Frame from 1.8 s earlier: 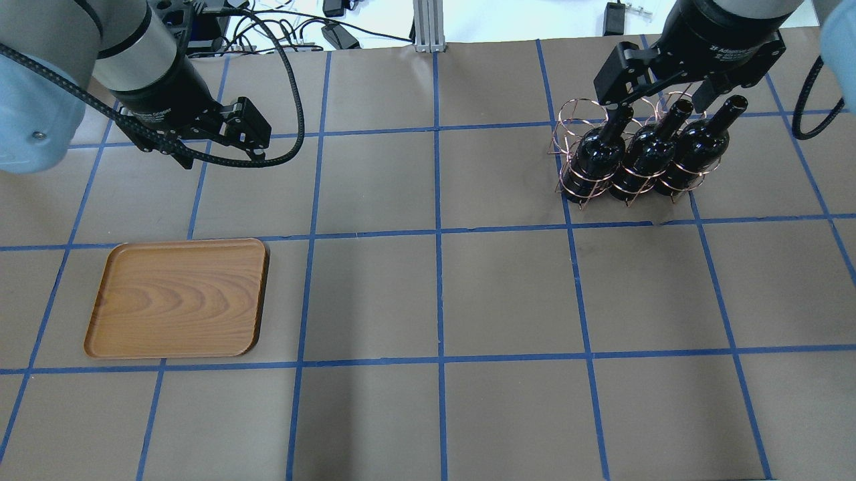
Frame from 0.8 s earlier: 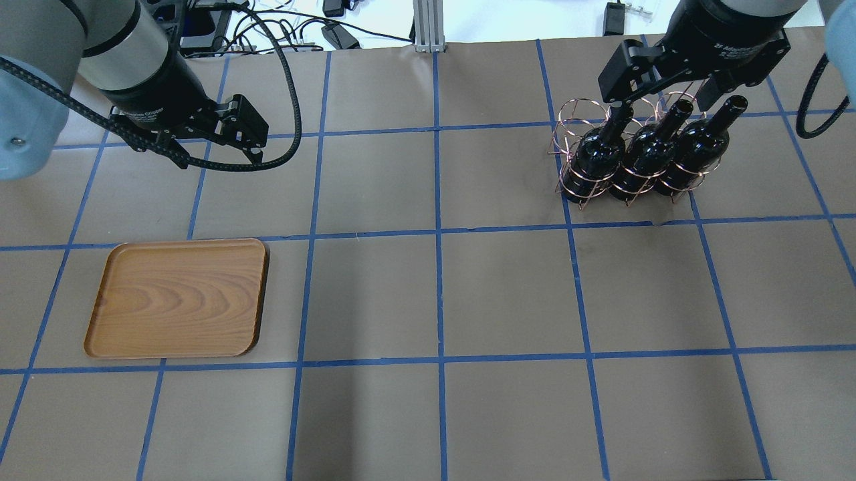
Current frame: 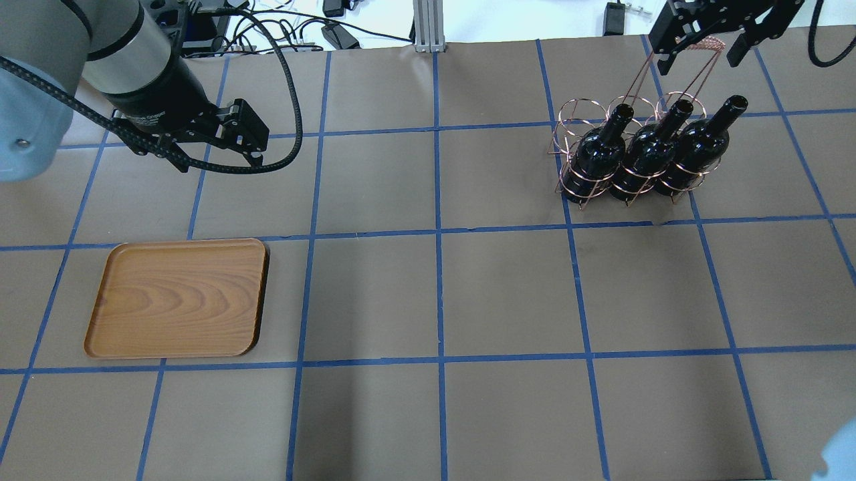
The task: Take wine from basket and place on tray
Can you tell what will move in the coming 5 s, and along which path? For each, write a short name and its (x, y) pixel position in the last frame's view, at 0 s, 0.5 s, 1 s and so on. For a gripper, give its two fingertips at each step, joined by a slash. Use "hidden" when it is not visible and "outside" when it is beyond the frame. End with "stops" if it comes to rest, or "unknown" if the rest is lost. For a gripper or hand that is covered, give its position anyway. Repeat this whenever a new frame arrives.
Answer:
dark wine bottle: (649, 154) (649, 154) (649, 154) (652, 150) (671, 130) (690, 109) (614, 149) (531, 191) (441, 221) (373, 243) (338, 261)
robot's left gripper: (188, 165)/(256, 163) (186, 166)/(254, 165) (188, 166)/(255, 164) (188, 167)/(255, 165) (190, 170)/(257, 168) (187, 168)/(254, 167) (186, 168)/(253, 166) (176, 166)/(243, 162) (164, 165)/(232, 160) (131, 161)/(199, 152) (98, 153)/(167, 141)
robot's right gripper: (664, 67)/(731, 59) (667, 106)/(722, 100) (662, 114)/(708, 110) (662, 121)/(692, 118) (672, 109)/(693, 107) (715, 64)/(741, 61) (667, 122)/(694, 119) (537, 168)/(562, 168) (426, 197)/(449, 200) (349, 218)/(371, 223) (316, 240)/(337, 247)

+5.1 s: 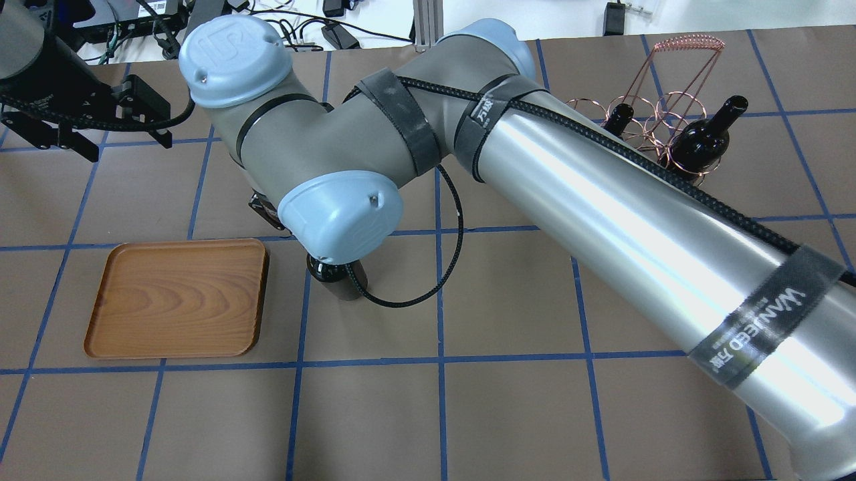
robot's left gripper: (97, 153)/(166, 141) (95, 154)/(164, 142) (94, 157)/(163, 145) (135, 162)/(202, 152) (229, 188)/(295, 182) (287, 222)/(350, 221) (289, 220)/(349, 222) (286, 226)/(345, 228) (295, 231)/(342, 233) (300, 235)/(340, 236) (311, 239)/(331, 240)
robot's right gripper: (315, 241)/(335, 248) (296, 225)/(337, 240) (328, 173)/(395, 193) (476, 145)/(554, 151) (572, 138)/(653, 137) (583, 136)/(663, 132) (605, 119)/(685, 114) (605, 111)/(685, 108) (601, 95)/(682, 95) stops

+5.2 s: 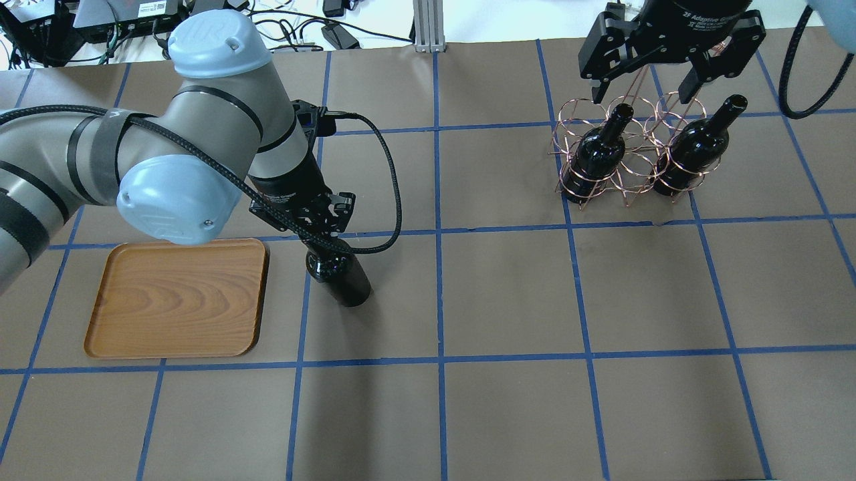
dark wine bottle: (337, 269) (326, 257) (283, 245) (203, 247) (150, 256) (136, 266) (140, 275) stops
robot's left gripper: (311, 240)/(330, 240) (303, 229)/(323, 229) (253, 213)/(273, 213) (167, 213)/(187, 214) (106, 221)/(125, 224) (94, 232)/(112, 234) (100, 240)/(117, 243) (94, 238)/(116, 242) (56, 215)/(112, 225) (50, 188)/(119, 186) (134, 171)/(205, 174)

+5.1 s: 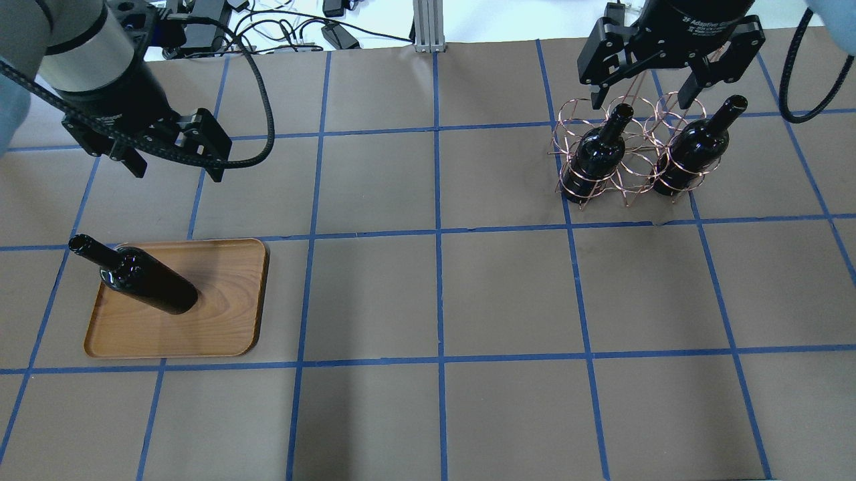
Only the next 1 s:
robot's left gripper: (142, 171)/(213, 175) (169, 176)/(241, 180) (165, 197)/(239, 201)

